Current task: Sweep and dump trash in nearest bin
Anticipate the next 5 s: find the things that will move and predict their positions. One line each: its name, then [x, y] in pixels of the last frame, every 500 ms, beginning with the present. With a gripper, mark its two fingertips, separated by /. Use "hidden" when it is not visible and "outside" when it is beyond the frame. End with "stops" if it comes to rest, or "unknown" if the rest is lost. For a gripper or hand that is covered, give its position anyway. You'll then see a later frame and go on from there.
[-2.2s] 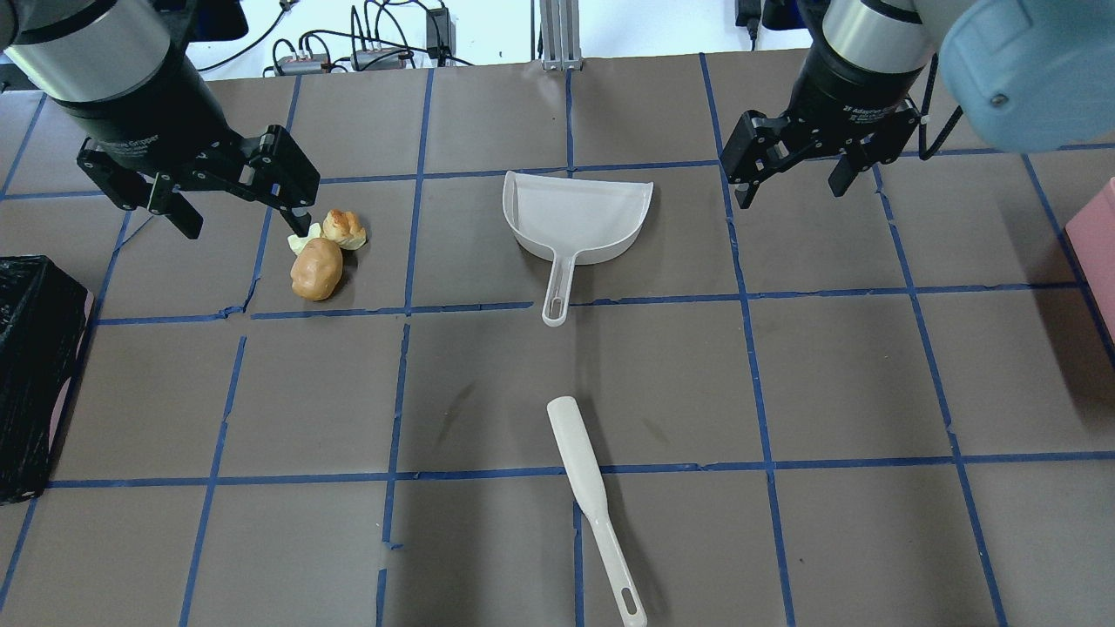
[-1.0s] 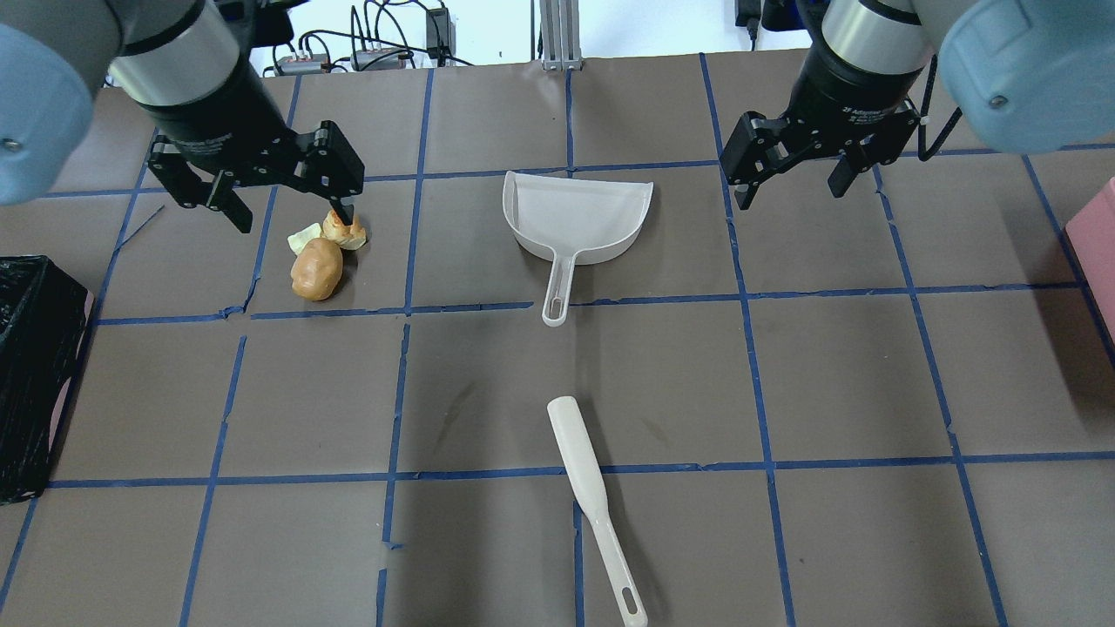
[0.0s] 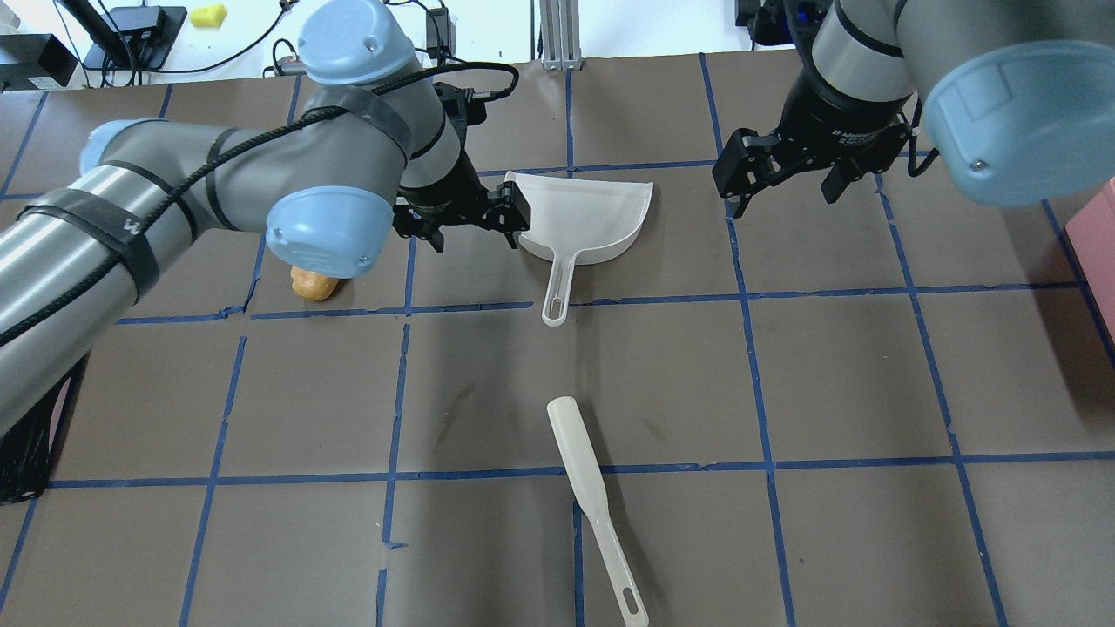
white dustpan: [575, 225] [575, 225] [575, 225] [579, 225] [579, 213] [536, 185] [446, 167] [357, 187] [276, 217] [202, 245] [166, 263]
robot's left gripper: [445, 247]/[514, 243] [513, 279]/[578, 278] [528, 303]/[586, 304] [549, 311]/[591, 314] [561, 302]/[584, 303] [511, 273]/[534, 274] [375, 246]/[400, 249] [239, 256]/[259, 267] [99, 286]/[110, 302] [4, 303]/[9, 322] [18, 288]/[20, 307]
robot's right gripper: [737, 211]/[823, 198] [786, 189]/[873, 182] [797, 189]/[883, 183] [792, 192]/[878, 186] [790, 194]/[877, 187] [769, 200]/[855, 192] [662, 266]/[746, 252] [617, 352]/[695, 333] [603, 430]/[681, 412] [581, 498]/[658, 475] [593, 531]/[666, 507]

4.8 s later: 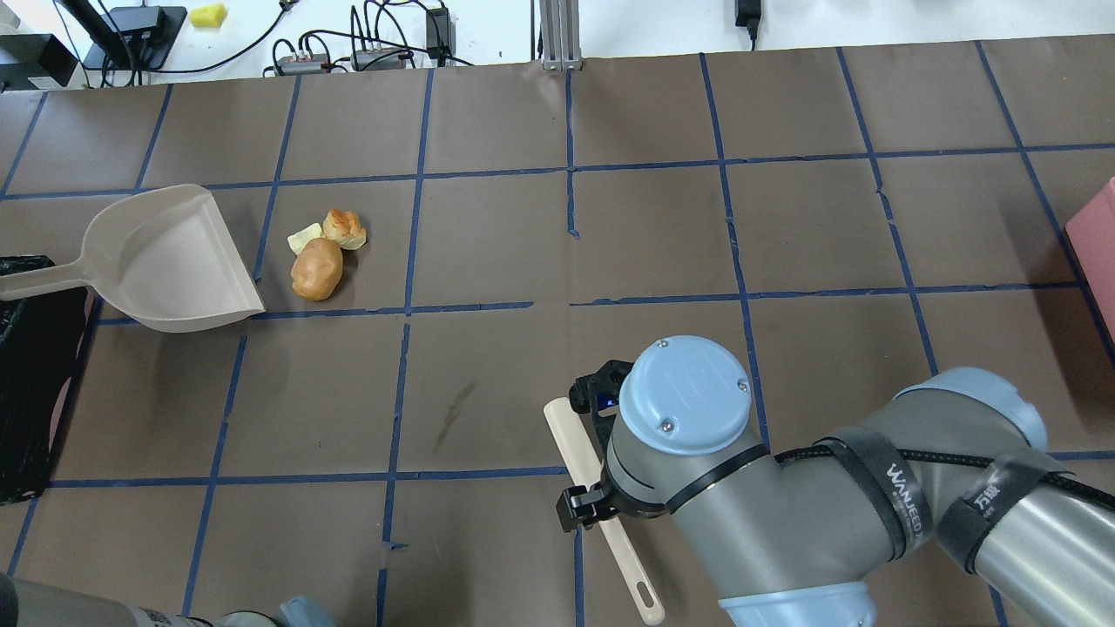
white dustpan: [157, 263] [180, 263] [203, 263] [226, 263] [232, 265] [237, 266] stops
white hand brush: [599, 503] [600, 503] [600, 503] [601, 503] [593, 489] [585, 475] [577, 460] [527, 371] [478, 281] [427, 229] [381, 224]
robot's left gripper: [4, 294]/[7, 312] [38, 282]/[39, 301] [71, 278]/[71, 297] [92, 271]/[91, 290] [101, 269]/[100, 287] [114, 279]/[112, 298] stops
robot's right gripper: [588, 519]/[662, 495] [597, 543]/[668, 520] [591, 562]/[661, 535] [584, 577]/[655, 549] [589, 582]/[656, 557] [610, 572]/[630, 565] [593, 533]/[614, 527] [529, 428]/[550, 424] [477, 351]/[497, 348] [430, 296]/[449, 295] [380, 305]/[400, 304]

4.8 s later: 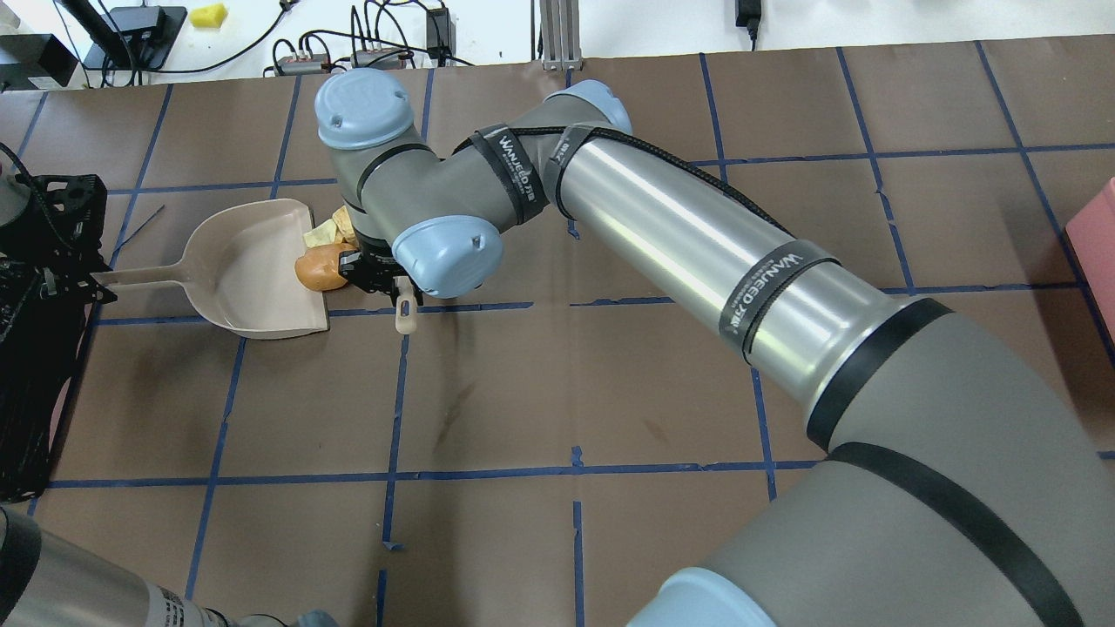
white dustpan: [242, 268] [242, 268] [242, 268] [242, 268] [242, 268] [242, 265] [241, 259] [240, 253] [223, 229] [146, 208] [55, 195]
white hand brush: [394, 221] [362, 230] [327, 243] [279, 261] [232, 278] [242, 272] [288, 251] [333, 231] [389, 274] [455, 319] [522, 357]
brown oval bread roll: [328, 266] [323, 266] [321, 266] hidden hidden hidden hidden [265, 260] [244, 238] [162, 228] [63, 228]
golden bread chunk: [352, 223] hidden hidden hidden hidden hidden hidden [279, 214] [258, 190] [172, 166] [78, 146]
pale yellow scrap: [321, 235] hidden hidden hidden hidden hidden hidden [249, 226] [225, 205] [139, 187] [47, 174]
robot's left gripper: [118, 284]/[117, 302] [118, 284]/[117, 303] [118, 285]/[117, 303] [118, 284]/[117, 302] [118, 284]/[117, 302] [123, 284]/[122, 302] [127, 283]/[127, 301] [127, 285]/[128, 303] [111, 283]/[115, 300] [35, 279]/[42, 296] outside
robot's right gripper: [400, 300]/[420, 299] [362, 308]/[381, 307] [345, 324]/[364, 324] [298, 340]/[318, 340] [254, 350]/[275, 351] [240, 355]/[262, 357] [292, 311]/[313, 313] [362, 311]/[382, 311] [415, 356]/[435, 355] [472, 401]/[493, 400] [532, 423]/[554, 420]

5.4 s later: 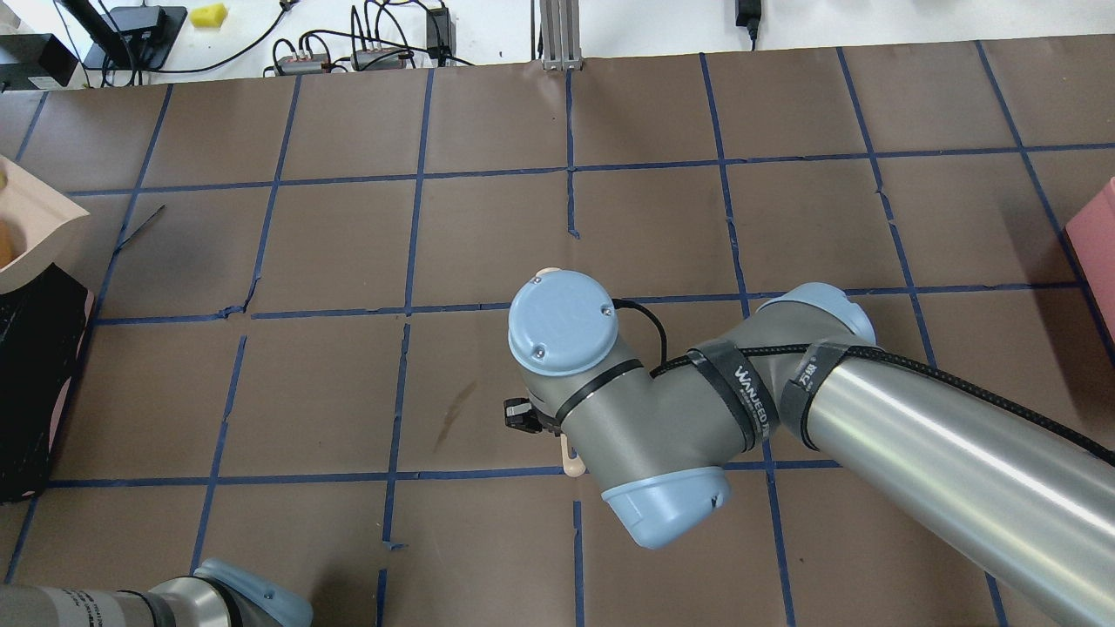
white hand brush: [561, 367] [577, 369] [573, 376] [573, 390] [573, 414] [567, 427] [570, 428] [573, 428] [573, 428] [579, 428] [587, 428]
robot's right gripper: [560, 428]/[581, 426] [572, 427]/[592, 427] [562, 433]/[583, 433] [568, 448]/[588, 448] [568, 473]/[589, 472] [562, 489]/[583, 488] [568, 489]/[589, 488] [570, 487]/[591, 486] [569, 489]/[591, 488] [560, 483]/[602, 482] [552, 419]/[626, 421]

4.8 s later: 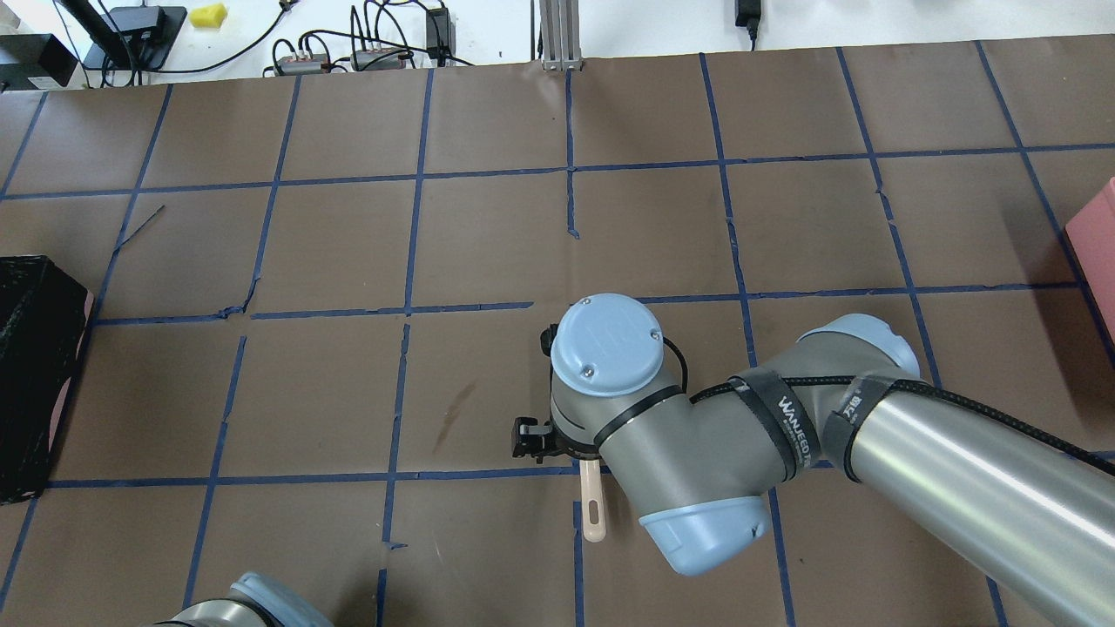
white dustpan: hidden [3, 212] [67, 194] [169, 164] [282, 151] [359, 159] [437, 168] [508, 183] [553, 196] [571, 199] [581, 202]
robot's left gripper: outside outside outside [19, 224]/[39, 240] [181, 227]/[201, 239] [292, 250]/[314, 255] [381, 258]/[403, 261] [460, 261]/[483, 263] [518, 275]/[540, 277] [538, 279]/[560, 280] [549, 283]/[571, 284]
robot's right gripper: [544, 455]/[617, 454] [563, 357]/[638, 363] [602, 246]/[679, 260] [638, 190]/[721, 202] [660, 187]/[743, 195] [700, 187]/[782, 187] [703, 191]/[785, 189] stops

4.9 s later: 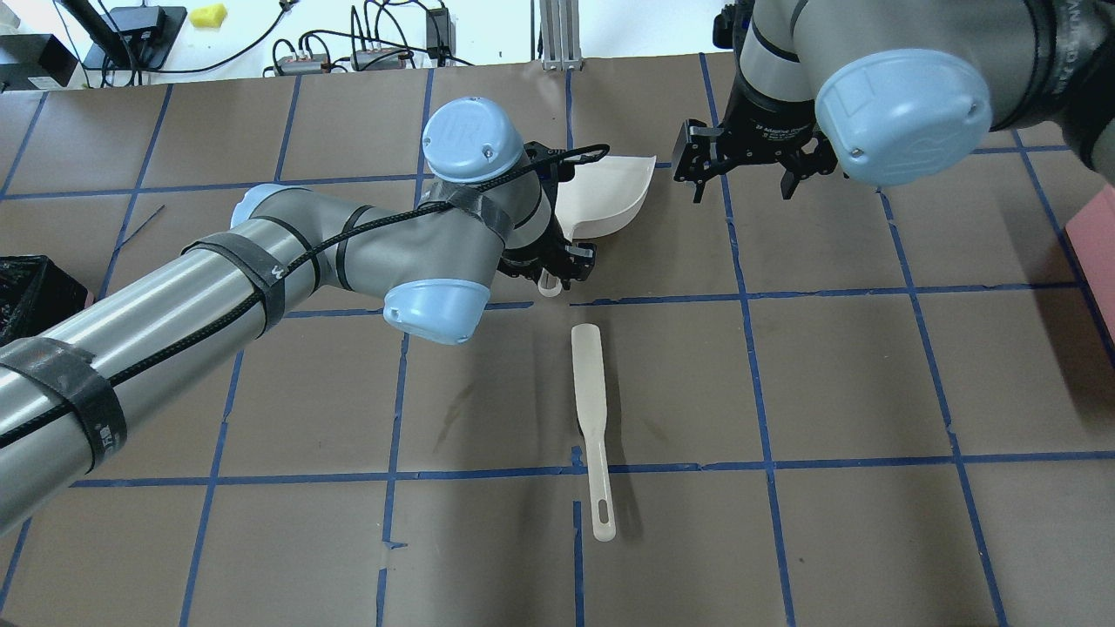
white dustpan: [580, 202] [585, 207] [592, 218] stops
robot's left gripper: [548, 283]/[571, 284] [557, 288]/[580, 289] [568, 301]/[591, 302] [558, 301]/[599, 303] [499, 259]/[565, 256] [370, 253]/[443, 247] [234, 219]/[326, 216] [188, 208]/[287, 203] [236, 238]/[327, 234] [240, 219]/[326, 218] [240, 187]/[326, 187]
robot's right gripper: [699, 196]/[781, 193] [699, 196]/[781, 193] [699, 196]/[782, 193] [720, 200]/[802, 197] [750, 196]/[831, 193] [725, 210]/[808, 205] [678, 230]/[760, 223] [685, 223]/[768, 217] [713, 187]/[798, 182] [725, 178]/[811, 174] [726, 178]/[811, 173]

